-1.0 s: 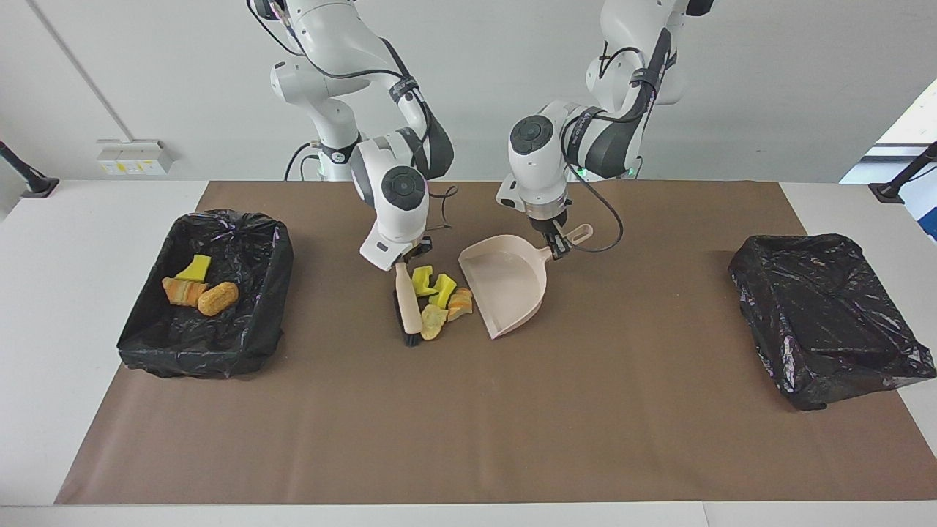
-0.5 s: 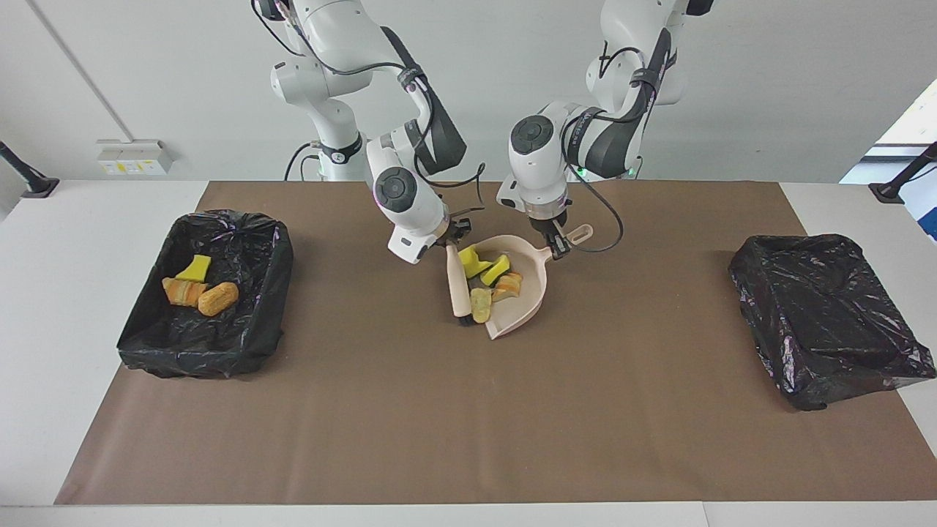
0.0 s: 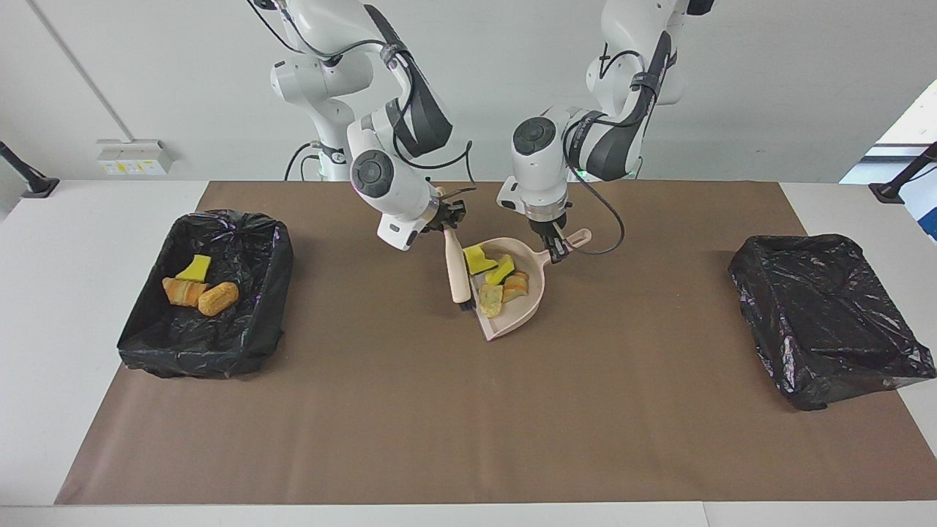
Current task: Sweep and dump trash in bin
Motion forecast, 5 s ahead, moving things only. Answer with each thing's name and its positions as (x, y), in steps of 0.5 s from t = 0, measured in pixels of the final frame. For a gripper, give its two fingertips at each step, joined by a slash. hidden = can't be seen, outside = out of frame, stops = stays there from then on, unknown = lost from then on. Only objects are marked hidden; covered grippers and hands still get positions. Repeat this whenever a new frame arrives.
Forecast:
beige hand brush: (455, 259) (418, 263) (407, 246) (449, 234) (475, 226) (470, 227) (473, 225) stops
beige dustpan: (511, 283) (512, 285) (568, 283) (688, 274) (819, 271) (869, 270) (887, 269) (896, 261) (850, 266) (735, 300) (619, 328)
yellow sponge piece: (479, 259) (477, 266) (530, 259) (644, 246) (767, 245) (803, 250) (791, 264) (780, 269) (780, 269) hidden (780, 269)
yellow sponge piece: (501, 269) (502, 272) (557, 268) (675, 258) (804, 253) (845, 254) (831, 271) (811, 288) stops
pale bread piece: (490, 299) (492, 302) (544, 299) (664, 287) (801, 286) (836, 288) (816, 301) (792, 313) (792, 313) hidden (792, 313)
orange croissant piece: (514, 285) (517, 288) (570, 288) (690, 280) (823, 275) (870, 274) (855, 289) (824, 307) stops
robot's left gripper: (550, 252)/(556, 262) (555, 256)/(560, 267) (621, 259)/(625, 270) (749, 251)/(756, 263) (872, 241)/(886, 252) outside outside outside (929, 217)/outside (784, 257)/(796, 269) (638, 272)/(652, 279)
robot's right gripper: (443, 229)/(453, 226) (407, 233)/(417, 231) (403, 215)/(414, 215) (452, 200)/(463, 200) (468, 199)/(478, 199) (465, 204)/(474, 205) (472, 200)/(482, 200) (471, 199)/(480, 200) (471, 202)/(482, 202) (465, 202)/(491, 203) (466, 204)/(494, 204)

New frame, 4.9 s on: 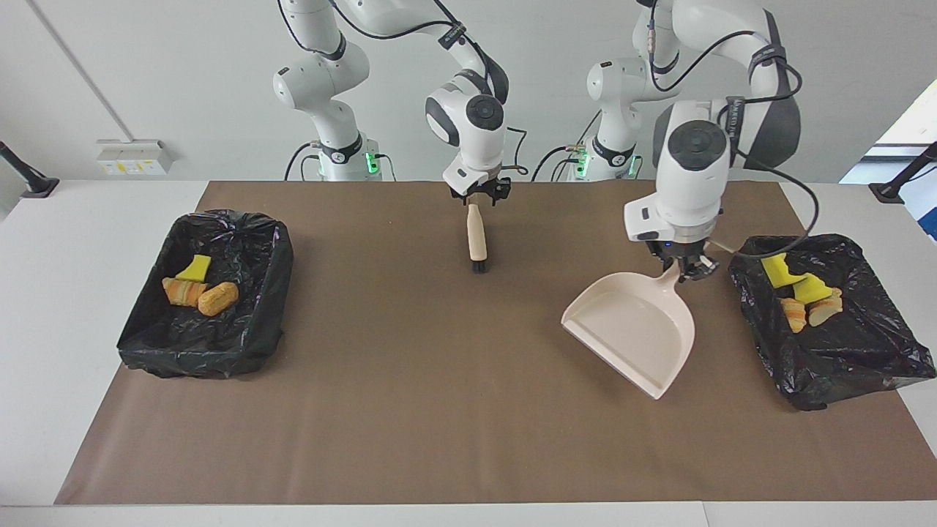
beige dustpan: (634, 326) (551, 334) (496, 334) (464, 341) stops
robot's left gripper: (664, 271)/(677, 279) (553, 276)/(567, 278) (490, 281)/(504, 281) (458, 291)/(473, 292) (470, 284)/(512, 283) (587, 230)/(634, 227) (633, 171)/(682, 168) (653, 148)/(705, 147) (677, 150)/(731, 154) (708, 150)/(762, 153) (716, 148)/(769, 151)
robot's right gripper: (466, 203)/(492, 204) (455, 216)/(491, 216) (412, 239)/(452, 238) (348, 257)/(391, 255) (288, 248)/(336, 247) (256, 191)/(309, 192) (219, 159)/(273, 164) (198, 160)/(251, 161) stops

